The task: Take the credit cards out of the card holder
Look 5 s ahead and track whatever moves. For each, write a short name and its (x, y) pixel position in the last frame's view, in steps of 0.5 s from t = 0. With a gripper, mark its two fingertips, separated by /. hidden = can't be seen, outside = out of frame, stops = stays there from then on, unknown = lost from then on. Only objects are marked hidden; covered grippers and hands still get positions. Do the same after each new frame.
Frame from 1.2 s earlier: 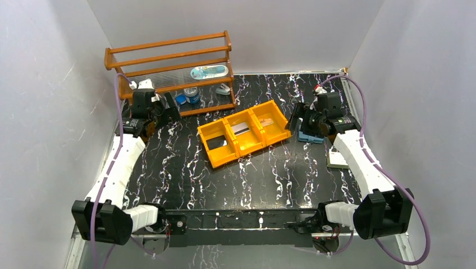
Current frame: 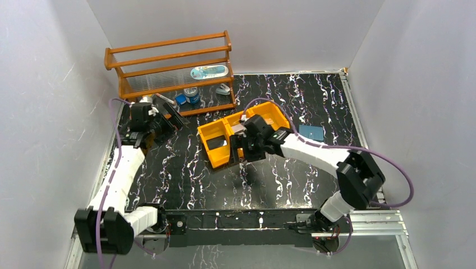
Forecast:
yellow three-compartment bin: (244, 133) (243, 130) (242, 124) stops
blue card holder: (311, 134) (311, 134) (311, 134) (311, 134) (311, 134) (311, 134) (312, 148) (313, 163) (313, 165) (301, 166) (283, 165)
left gripper: (184, 125)/(172, 134) (176, 125)/(162, 136) (174, 128)/(160, 139) (174, 129)/(160, 139) (176, 131)/(163, 140) (177, 132)/(164, 140) (179, 132)/(167, 140) (181, 131)/(168, 139) (183, 131)/(170, 139) stops
right gripper: (234, 163)/(248, 163) (219, 163)/(233, 163) (211, 152)/(225, 151) (281, 102)/(293, 109) (306, 115)/(318, 123) (306, 118)/(320, 125) (303, 134)/(320, 140) (303, 149)/(322, 155) (303, 153)/(321, 161) (292, 155)/(311, 163) (276, 155)/(295, 161)

